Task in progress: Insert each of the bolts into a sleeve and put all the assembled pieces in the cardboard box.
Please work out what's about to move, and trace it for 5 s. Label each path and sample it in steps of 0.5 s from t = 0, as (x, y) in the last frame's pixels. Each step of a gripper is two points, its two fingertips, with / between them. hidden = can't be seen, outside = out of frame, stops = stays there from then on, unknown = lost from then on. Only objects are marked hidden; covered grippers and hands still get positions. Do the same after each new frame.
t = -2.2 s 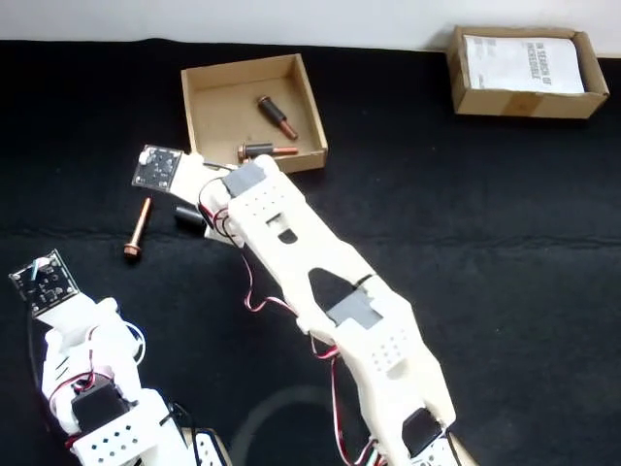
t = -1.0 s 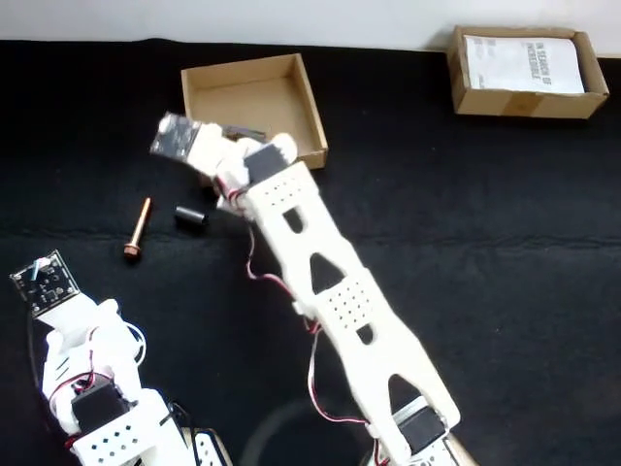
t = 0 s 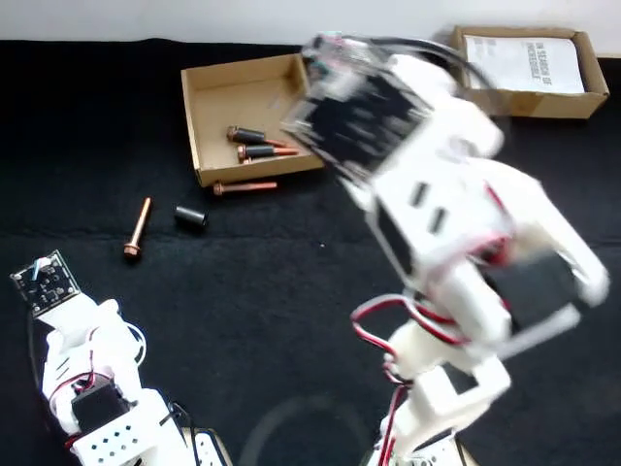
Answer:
black sleeve: hidden (549, 85) hidden hidden hidden (559, 311) (556, 306) (557, 296) (554, 291) (551, 289) (550, 286)
copper bolt with black sleeve: (266, 151) (266, 151) (266, 151) (266, 151) (266, 151) (266, 151) (265, 145) (265, 137) stops
left gripper: (85, 313)/(98, 307) (89, 311)/(102, 305) (108, 303)/(120, 299) (138, 261)/(148, 259) (165, 212)/(182, 218) (192, 172)/(215, 188) (208, 171)/(232, 196) (207, 173)/(230, 195) (202, 176)/(226, 194) (209, 180)/(242, 203) (214, 184)/(248, 206)
right gripper: (375, 117)/(405, 98) (520, 78)/(573, 64) outside outside outside (545, 291)/(581, 310) (543, 287)/(578, 303) (544, 277)/(578, 293) (541, 272)/(574, 287) (538, 271)/(570, 286) (537, 268)/(569, 283)

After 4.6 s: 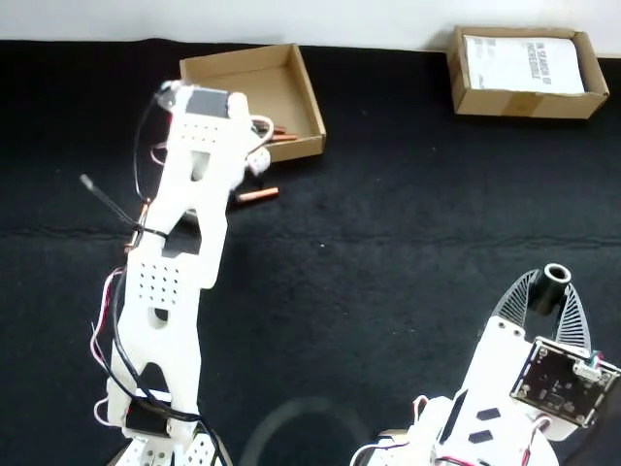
black sleeve: (550, 288) (550, 285) (550, 282) (540, 277) (523, 270) (519, 265) (518, 264) (480, 260) (463, 255) (458, 254) (456, 256)
copper bolt: (246, 197) (246, 196) (246, 195) (245, 192) (243, 186) (243, 183) (243, 183) (243, 185) stops
left gripper: (212, 182)/(246, 205) (214, 184)/(249, 206) (217, 187)/(251, 208) (214, 186)/(245, 206) (207, 180)/(232, 198) (209, 176)/(227, 193) (212, 176)/(228, 192) (215, 171)/(238, 185) (200, 159)/(230, 177) (204, 169)/(233, 187) (207, 181)/(229, 198)
right gripper: (538, 271)/(570, 285) (537, 268)/(569, 282) (537, 265)/(568, 279) (526, 261)/(558, 272) (509, 255)/(539, 262) (505, 252)/(534, 256) (505, 250)/(533, 254) (467, 251)/(494, 251) (449, 248)/(475, 246) (444, 248)/(470, 245) (443, 250)/(469, 247)

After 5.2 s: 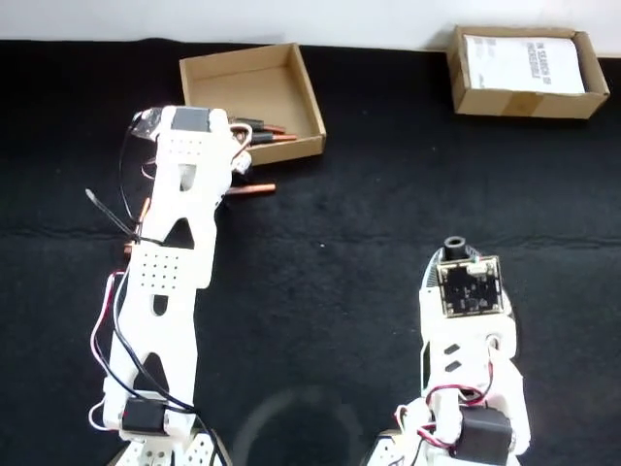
black sleeve: (456, 256) (450, 255) (373, 242) (333, 240) (327, 237) (326, 225) (326, 225) (326, 225) hidden hidden hidden
copper bolt: (243, 190) (240, 204) (241, 156) hidden (146, 54) (171, 162) (226, 160) (295, 163) (311, 168) (326, 173) (332, 190)
left gripper: (207, 184)/(225, 201) (219, 185)/(222, 198) (227, 142)/(240, 141) (189, 74)/(210, 71) (137, 64)/(161, 64) (158, 156)/(185, 162) (213, 147)/(241, 157) (285, 153)/(308, 165) (301, 159)/(323, 171) (317, 164)/(338, 176) (321, 182)/(347, 198)
right gripper: (442, 250)/(469, 248) (437, 249)/(463, 247) (359, 237)/(385, 232) (319, 236)/(344, 229) (312, 233)/(338, 226) (310, 220)/(338, 214) stops

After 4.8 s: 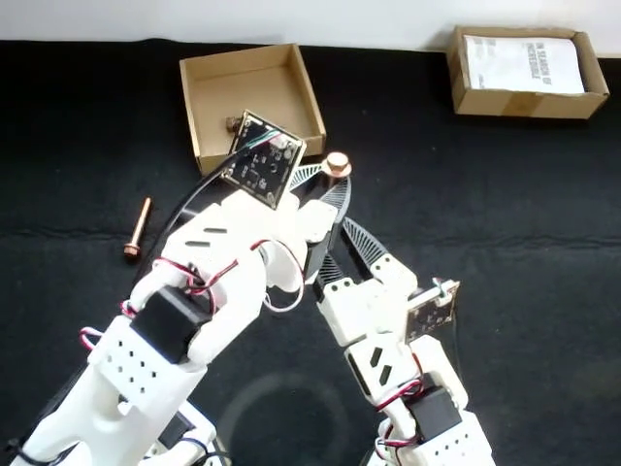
black sleeve: hidden hidden (324, 237) (325, 240) (336, 222) (340, 137) (304, 47) (269, 71) hidden hidden hidden
copper bolt: (336, 176) (327, 212) (324, 233) (326, 236) (337, 218) (341, 132) (304, 43) (270, 71) hidden hidden hidden
left gripper: (326, 168)/(347, 180) (313, 204)/(347, 226) (279, 259)/(323, 289) (206, 297)/(247, 318) (152, 268)/(176, 270) (147, 254)/(159, 254) (147, 264)/(159, 264) (151, 281)/(162, 281) (152, 281)/(164, 281) (145, 286)/(157, 286) (110, 309)/(121, 306)
right gripper: (311, 221)/(339, 215) (308, 226)/(336, 219) (306, 227)/(335, 221) (308, 230)/(337, 224) (320, 213)/(350, 206) (323, 130)/(354, 123) (289, 48)/(315, 39) (266, 88)/(280, 67) (265, 110)/(292, 82) (256, 126)/(284, 96) (231, 162)/(257, 135)

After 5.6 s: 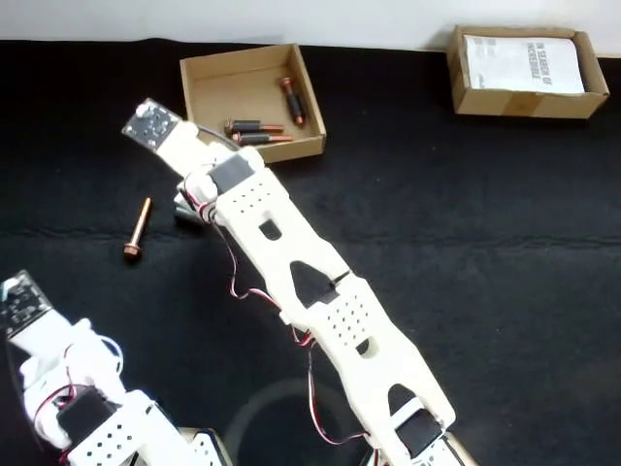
black sleeve: (191, 217) hidden hidden hidden hidden hidden hidden (424, 79) (486, 170) (492, 266) (495, 343)
left gripper: (67, 337)/(78, 330) (63, 341)/(73, 334) (61, 343)/(72, 336) (61, 343)/(72, 336) (61, 343)/(72, 336) (61, 343)/(72, 336) (31, 329)/(44, 322) (9, 304)/(25, 300) (9, 259)/(31, 263) (29, 224)/(53, 229) (66, 195)/(93, 202)
right gripper: (201, 206)/(224, 182) (188, 222)/(210, 197) (176, 232)/(199, 206) (172, 235)/(195, 210) (181, 228)/(194, 211) (197, 212)/(210, 195) (301, 115)/(323, 99) (404, 81)/(439, 69) (464, 162)/(506, 156) (474, 254)/(510, 252) (479, 328)/(511, 328)

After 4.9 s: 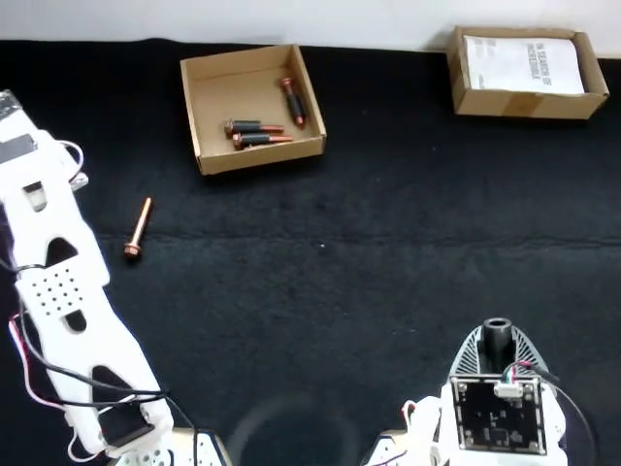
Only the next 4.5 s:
black sleeve: (497, 344) (490, 337) (500, 310) (507, 290) (508, 286) hidden hidden (478, 278) (472, 274) (461, 263)
copper bolt: (139, 229) (139, 229) hidden hidden hidden hidden (114, 221) (104, 215) (96, 210) (96, 211)
left gripper: (46, 195)/(71, 202) (128, 196)/(156, 205) (128, 227)/(157, 239) (139, 256)/(170, 269) (142, 272)/(175, 285) (107, 265)/(141, 276) (86, 249)/(115, 260) (72, 229)/(95, 244) (62, 210)/(80, 226) (57, 199)/(78, 216)
right gripper: (481, 328)/(513, 328) (475, 327)/(506, 327) (484, 302)/(515, 302) (490, 285)/(521, 285) (495, 269)/(527, 269) (500, 252)/(533, 250) (491, 256)/(524, 253) (471, 266)/(503, 260) (456, 270)/(487, 260) (443, 263)/(474, 251)

